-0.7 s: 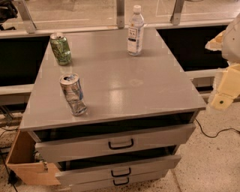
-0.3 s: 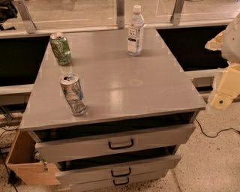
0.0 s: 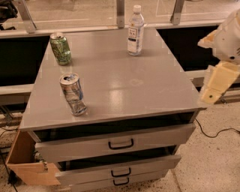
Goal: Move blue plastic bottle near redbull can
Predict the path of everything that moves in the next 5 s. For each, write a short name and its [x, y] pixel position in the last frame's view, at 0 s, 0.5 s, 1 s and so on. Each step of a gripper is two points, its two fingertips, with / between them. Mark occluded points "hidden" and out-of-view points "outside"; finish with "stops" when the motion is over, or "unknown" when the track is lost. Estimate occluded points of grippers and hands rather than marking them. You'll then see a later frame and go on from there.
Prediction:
clear plastic tea bottle: [135, 33] [135, 33] [135, 33] [135, 33] [135, 33] [135, 33] [135, 33] [133, 33] [135, 29] [138, 25] [136, 25]
robot gripper: [202, 105]/[199, 44] [179, 89]/[181, 39] [163, 76]/[169, 34] [152, 67]/[162, 30] [146, 60]/[158, 26] [135, 57]/[148, 26] [126, 53]/[138, 26] [125, 43]/[131, 30] [129, 35]/[133, 26] [132, 30]/[136, 22] [131, 29]/[134, 22]

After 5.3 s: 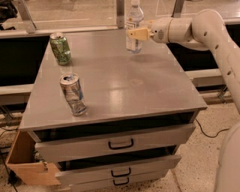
clear plastic tea bottle: [134, 28] [131, 35] [129, 43] [124, 58] [118, 67] [112, 72] [106, 75] [103, 78] [101, 80] [94, 81] [94, 81]
robot gripper: [129, 33]/[132, 25] [126, 42]/[129, 32] [123, 51]/[126, 40] [119, 66]/[121, 54] [114, 75]/[116, 62] [107, 82]/[110, 68] [101, 85]/[104, 70] [98, 88]/[102, 73] [97, 91]/[100, 75] [103, 102]/[100, 67] [109, 105]/[106, 64]

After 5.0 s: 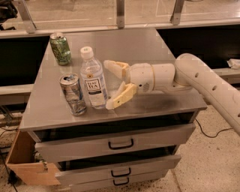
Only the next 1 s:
clear plastic tea bottle: [94, 81] [99, 80] [97, 80]
robot gripper: [109, 105]/[106, 64] [126, 89]/[124, 49] [153, 71]/[149, 33]

